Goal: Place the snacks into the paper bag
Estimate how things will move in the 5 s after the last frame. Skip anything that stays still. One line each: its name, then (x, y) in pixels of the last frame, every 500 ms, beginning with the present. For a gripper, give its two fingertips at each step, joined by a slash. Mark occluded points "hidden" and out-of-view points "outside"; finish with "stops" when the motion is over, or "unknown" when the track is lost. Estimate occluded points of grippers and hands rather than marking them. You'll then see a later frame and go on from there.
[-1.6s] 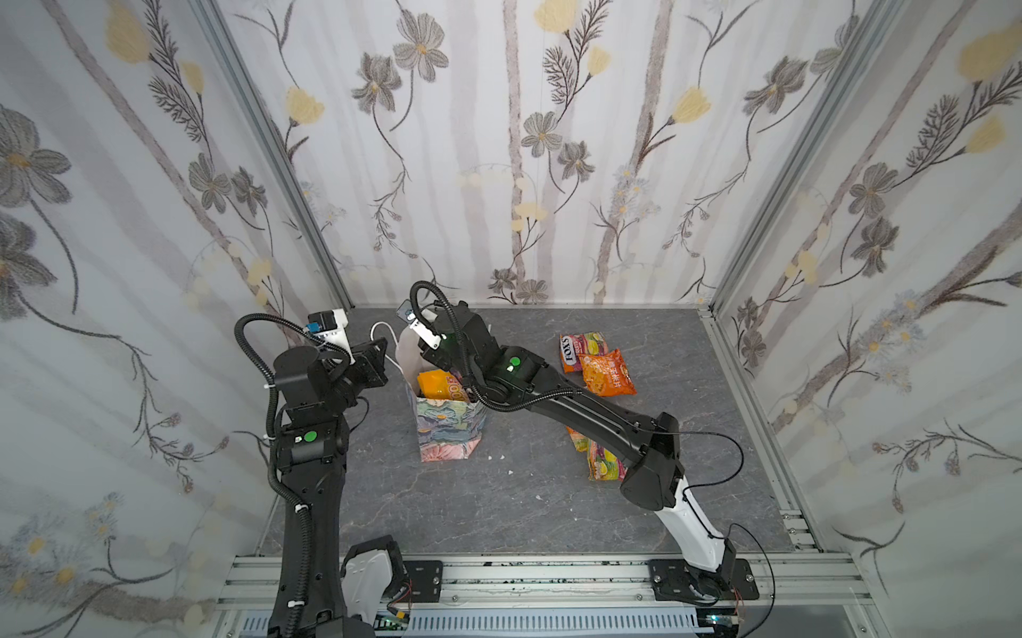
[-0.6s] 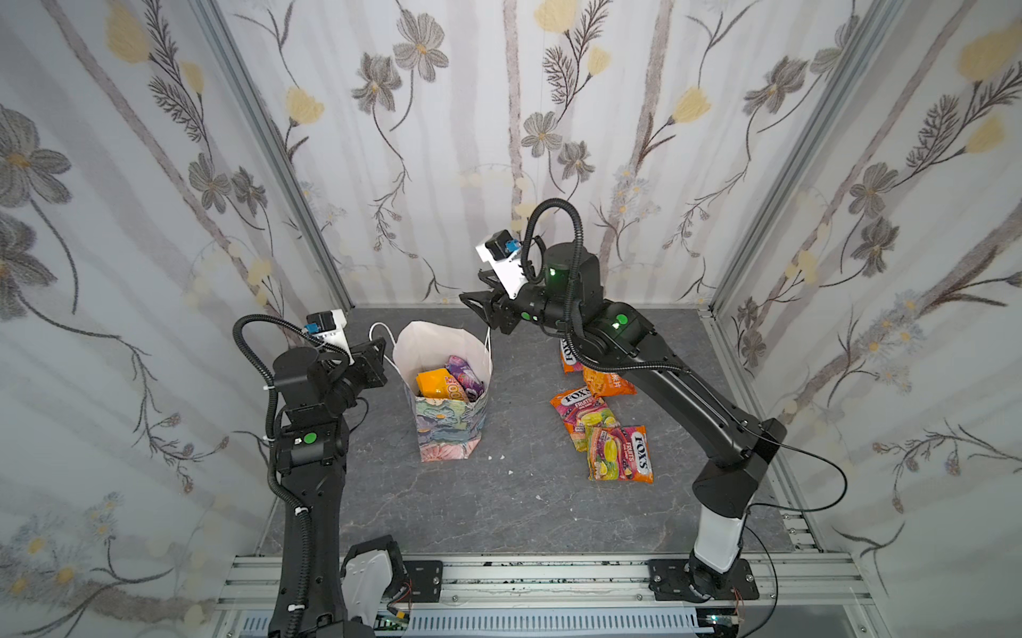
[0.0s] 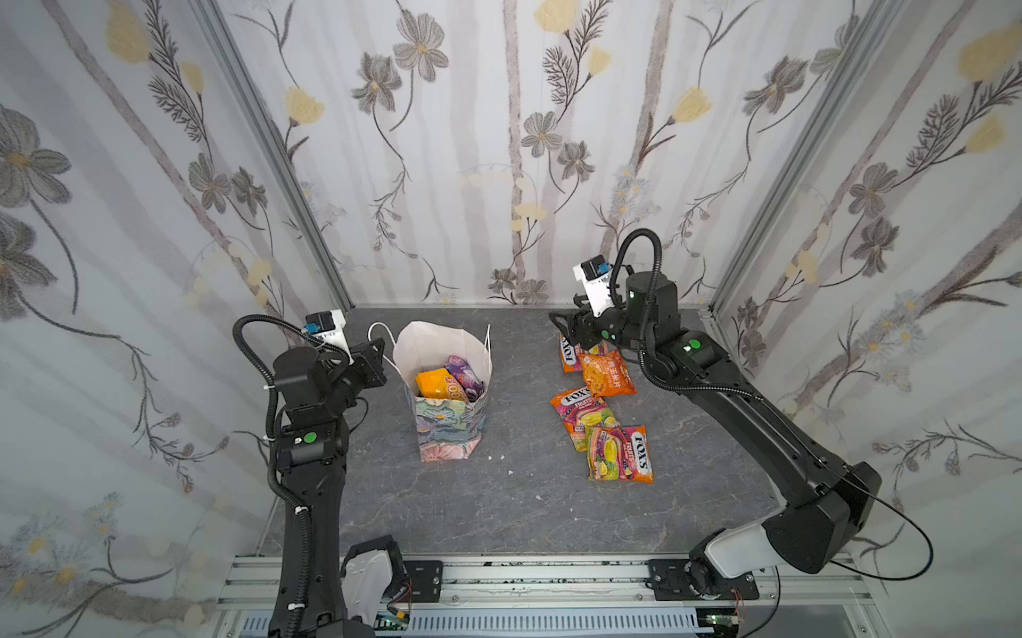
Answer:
orange Fox's candy packet: (620, 455) (620, 455) (620, 455) (620, 455) (620, 455) (620, 455) (621, 456) (618, 454) (614, 451) (608, 448) (598, 444)
robot's right gripper: (549, 316)/(572, 302) (550, 365)/(573, 350) (562, 409)/(584, 395) (574, 430)/(595, 415) (581, 438)/(601, 423) (581, 437)/(600, 424) (585, 441)/(600, 430) (589, 438)/(594, 435) (588, 433)/(589, 433) (581, 428)/(581, 428) (573, 424)/(573, 424)

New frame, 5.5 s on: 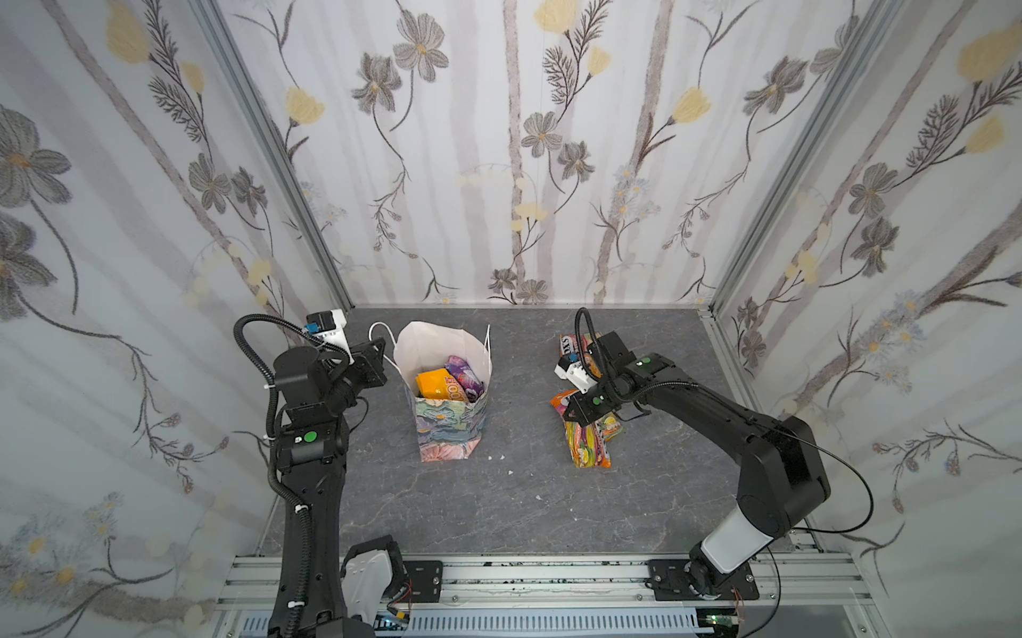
orange Fox's candy packet: (588, 440) (575, 433) (566, 422) (555, 394) (545, 370) (535, 341) (519, 295) (491, 280) (466, 289) (446, 312) (433, 333)
robot's right gripper: (565, 419)/(566, 418) (558, 411)/(558, 411) (554, 399)/(554, 399) (548, 369)/(548, 369) (540, 344)/(540, 344) (533, 318)/(534, 317) (518, 267)/(518, 267) (493, 253)/(493, 253) (466, 251)/(467, 251) (442, 282)/(442, 282) (427, 306)/(427, 306)

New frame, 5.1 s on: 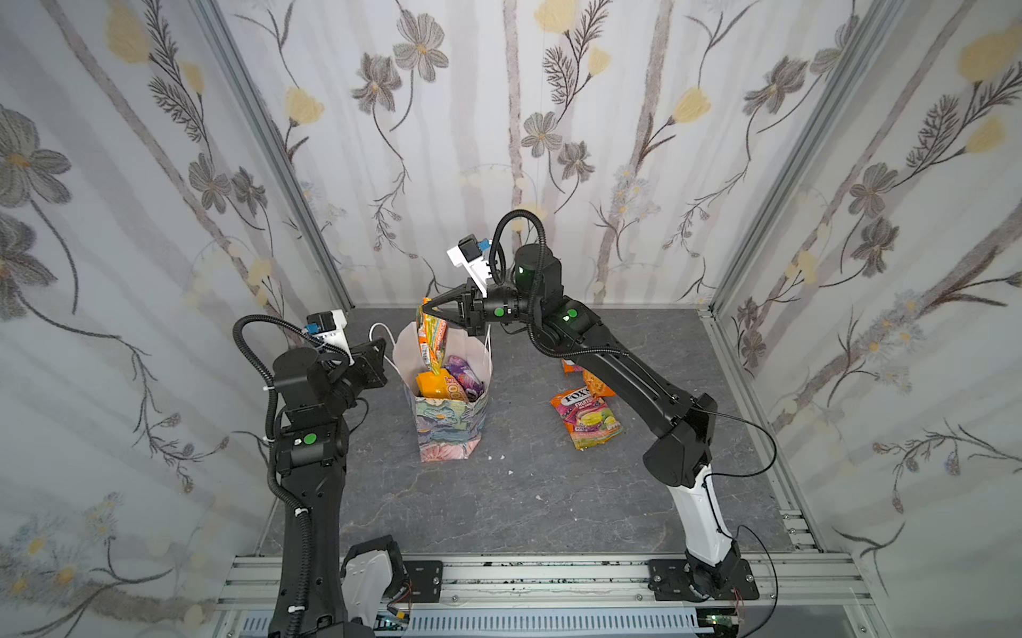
orange Fox's candy packet: (431, 337) (422, 352) (421, 370) (420, 387) stops
robot's right gripper: (425, 309)/(425, 308) (412, 324)/(412, 324) (405, 332)/(405, 331) (404, 330)/(407, 324) (425, 299)/(433, 287) (499, 301)/(512, 291) (570, 338)/(587, 335) (593, 364)/(613, 361) (602, 402)/(624, 399) (599, 416)/(623, 412) (597, 423)/(621, 417)

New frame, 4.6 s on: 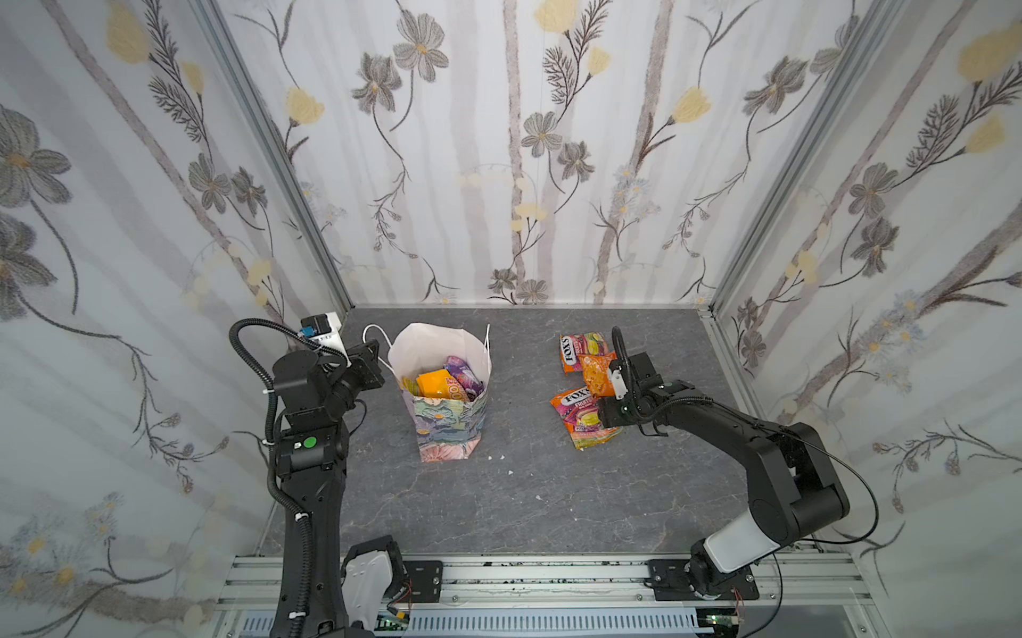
orange and pink Fox's candy packet: (586, 418) (586, 418) (583, 416) (581, 416) (577, 415) (571, 407) (564, 416) (564, 416) (560, 416) (559, 413) (564, 404)
robot's right gripper: (600, 416)/(624, 413) (596, 424)/(619, 418) (596, 428)/(610, 424) (600, 427)/(609, 425) (603, 424)/(603, 424) (590, 404)/(591, 404) (579, 382)/(579, 382) (580, 420)/(599, 415) (577, 423)/(594, 417) (581, 417)/(582, 416) (580, 405)/(580, 404)

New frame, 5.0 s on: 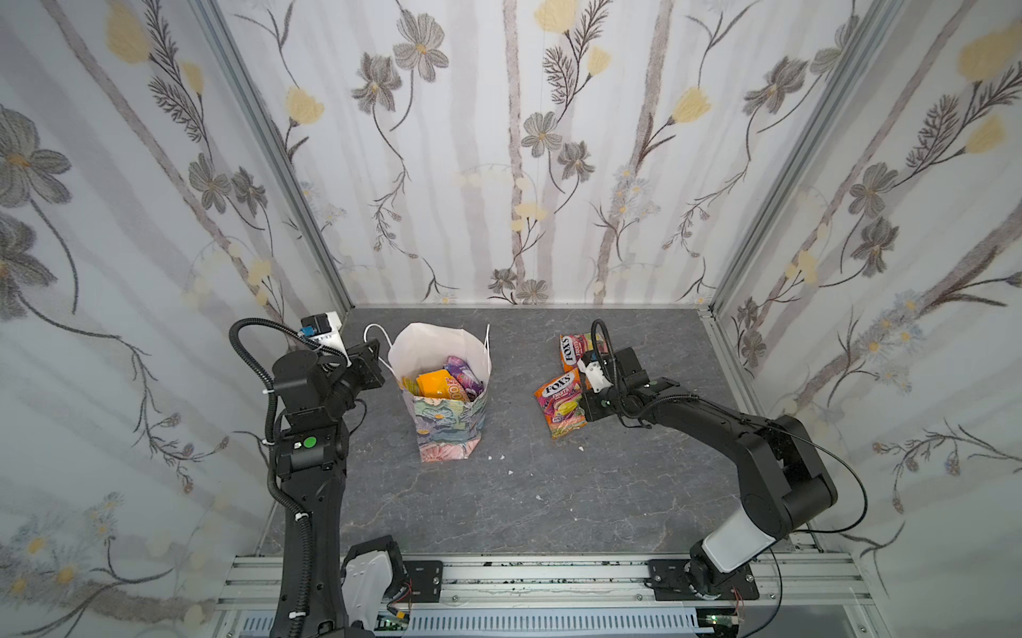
orange and pink Fox's candy packet: (564, 404) (555, 381) (548, 365) (541, 343) (530, 318) (496, 310) (438, 322) (433, 352) (444, 352) (438, 333) (439, 354)
robot's right gripper: (580, 405)/(580, 404) (570, 386)/(571, 386) (565, 371)/(566, 371) (563, 347)/(564, 347) (555, 326)/(556, 325) (529, 306)/(529, 305) (466, 326)/(466, 326) (456, 349)/(457, 349) (467, 343)/(467, 343) (458, 332)/(459, 331) (456, 348)/(459, 344)

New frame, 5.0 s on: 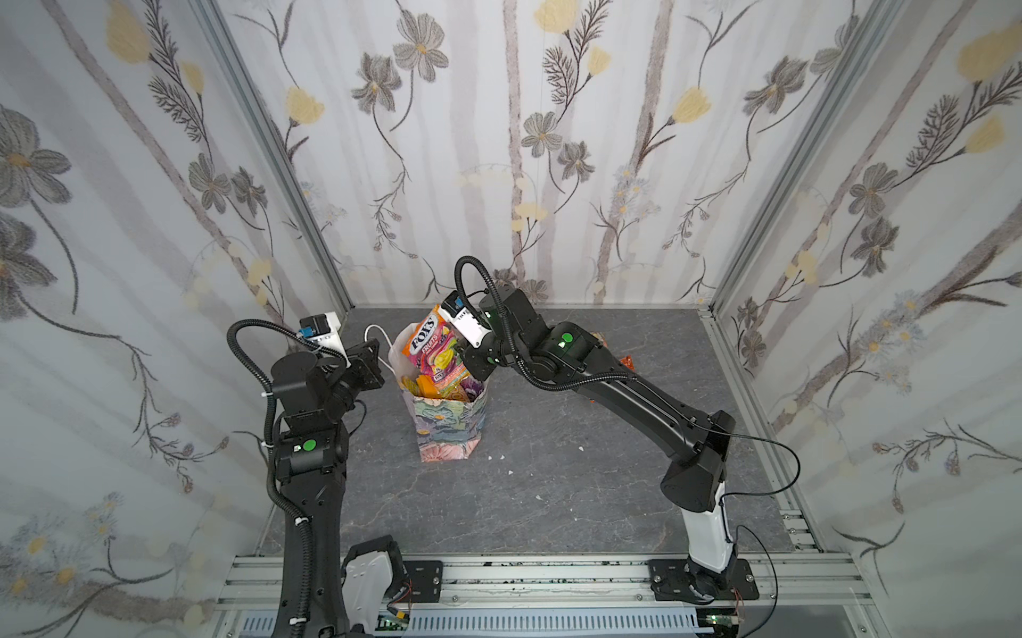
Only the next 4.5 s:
colourful paper bag: (442, 392) (442, 392) (442, 392) (442, 392) (456, 385) (445, 387) (444, 387) (455, 388) (477, 392) (477, 392)
orange Fox's candy packet: (420, 394) (420, 394) (420, 394) (420, 394) (429, 388) (422, 391) (422, 391) (432, 393) (453, 397) (453, 397)
orange and pink Fox's candy packet: (439, 352) (444, 368) (445, 368) (445, 368) (457, 367) (446, 368) (445, 368) (457, 369) (479, 373) (479, 372)
robot's left gripper: (375, 342)/(376, 342) (375, 342)/(376, 342) (373, 341)/(373, 341) (376, 340)/(377, 340) (391, 328)/(391, 328) (392, 337)/(392, 337) (388, 337)/(388, 337) (389, 338)/(389, 338) (397, 342)/(397, 342) (398, 342)/(398, 342)
robot's right gripper: (456, 348)/(458, 345) (451, 350)/(464, 335) (463, 332)/(487, 313) (480, 356)/(507, 340) (490, 281)/(491, 280) (496, 329)/(524, 313) (482, 347)/(500, 339) (497, 316)/(498, 316) (501, 333)/(519, 322) (566, 304)/(591, 295)

